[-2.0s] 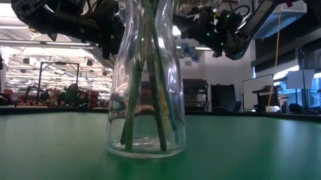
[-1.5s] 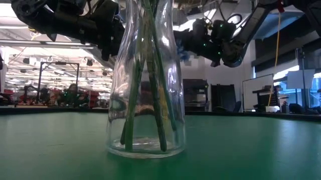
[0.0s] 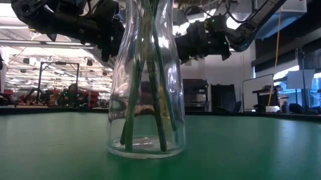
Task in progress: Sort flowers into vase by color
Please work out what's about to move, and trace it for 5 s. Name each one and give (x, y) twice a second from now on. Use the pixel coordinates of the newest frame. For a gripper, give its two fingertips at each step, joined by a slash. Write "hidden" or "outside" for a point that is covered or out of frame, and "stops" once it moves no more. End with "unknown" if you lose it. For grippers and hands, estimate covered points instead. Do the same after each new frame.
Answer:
yellow glass vase: (166, 100) (167, 100) (180, 100) (180, 100) (184, 100) (184, 100) (184, 100) (184, 100) (184, 100) (190, 100) (195, 100)
blue flower bunch: (170, 65) (176, 66) (182, 63) (187, 64) (189, 62) (189, 59) (189, 59) (189, 61) (190, 62) (195, 61) (199, 60)
white tulip: hidden hidden (178, 58) (178, 58) (181, 58) (181, 57) (180, 58) (180, 58) (180, 58) (187, 57) (192, 57)
robot's left gripper: (139, 49)/(142, 42) (138, 53)/(141, 47) (138, 53)/(141, 47) (138, 53)/(140, 47) (137, 56)/(140, 50) (137, 56)/(140, 50) (137, 56)/(140, 50) (137, 58)/(139, 52) (136, 59)/(139, 53) stops
robot's right gripper: (168, 41)/(165, 49) (172, 48)/(170, 56) (182, 34)/(179, 43) (186, 51)/(184, 59) (195, 36)/(188, 46) (207, 17)/(193, 27) (203, 19)/(190, 28) (197, 36)/(188, 45) (200, 43)/(190, 55) (213, 35)/(202, 49) (214, 35)/(205, 48)

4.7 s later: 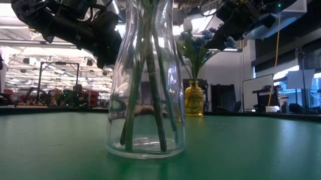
yellow glass vase: (194, 100) (195, 100) (195, 100) (198, 100) (202, 100) stops
white tulip: (192, 57) (192, 57) (193, 57) (195, 57) (199, 57) stops
white tulip: (184, 64) (184, 64) (185, 64) (187, 64) (192, 63) (192, 63) stops
robot's left gripper: (135, 61)/(138, 55) (135, 61)/(138, 55) (135, 61)/(138, 56) (135, 61)/(138, 56) (136, 55)/(139, 49) (144, 46)/(147, 41) (167, 64)/(169, 60) (183, 80)/(186, 75) (186, 82)/(192, 78) (194, 77)/(202, 74) (196, 80)/(205, 76)
robot's right gripper: (215, 33)/(205, 46) (213, 38)/(207, 46) (217, 44)/(212, 51) (225, 35)/(218, 44) (225, 36)/(218, 46) (216, 38)/(208, 49) (216, 38)/(207, 49) stops

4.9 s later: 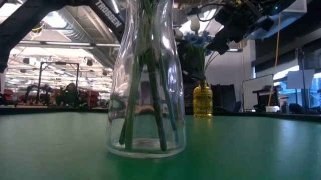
white tulip: (200, 57) (197, 57) (195, 58) (194, 58) (194, 58) (193, 58) (196, 59) (199, 60) stops
robot's left gripper: (195, 81)/(204, 78) (197, 73)/(207, 68) (198, 72)/(203, 70) (199, 75)/(199, 75) (195, 80)/(195, 80) (194, 82)/(194, 82) (191, 79)/(192, 79) (183, 83)/(189, 82) (160, 72)/(166, 73) (136, 44)/(140, 37) (117, 34)/(117, 25)
robot's right gripper: (216, 36)/(207, 48) (215, 34)/(206, 46) (215, 34)/(206, 46) (215, 31)/(207, 44) (226, 20)/(218, 33) (240, 16)/(232, 29) (247, 12)/(239, 24) (247, 11)/(239, 24) (247, 13)/(239, 25) (244, 22)/(239, 33) (240, 31)/(237, 40)

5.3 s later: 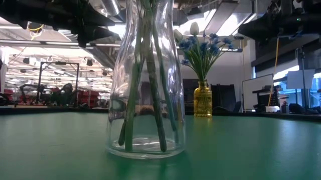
robot's left gripper: (114, 32)/(114, 23) (111, 23)/(111, 23) (107, 26)/(107, 26) (98, 24)/(98, 24) (97, 27)/(97, 27) (93, 35)/(93, 35) stops
robot's right gripper: (239, 28)/(237, 32) (237, 24)/(237, 25) (229, 17)/(229, 17) (242, 21)/(242, 21) (257, 32)/(257, 32) (257, 45)/(256, 45) stops

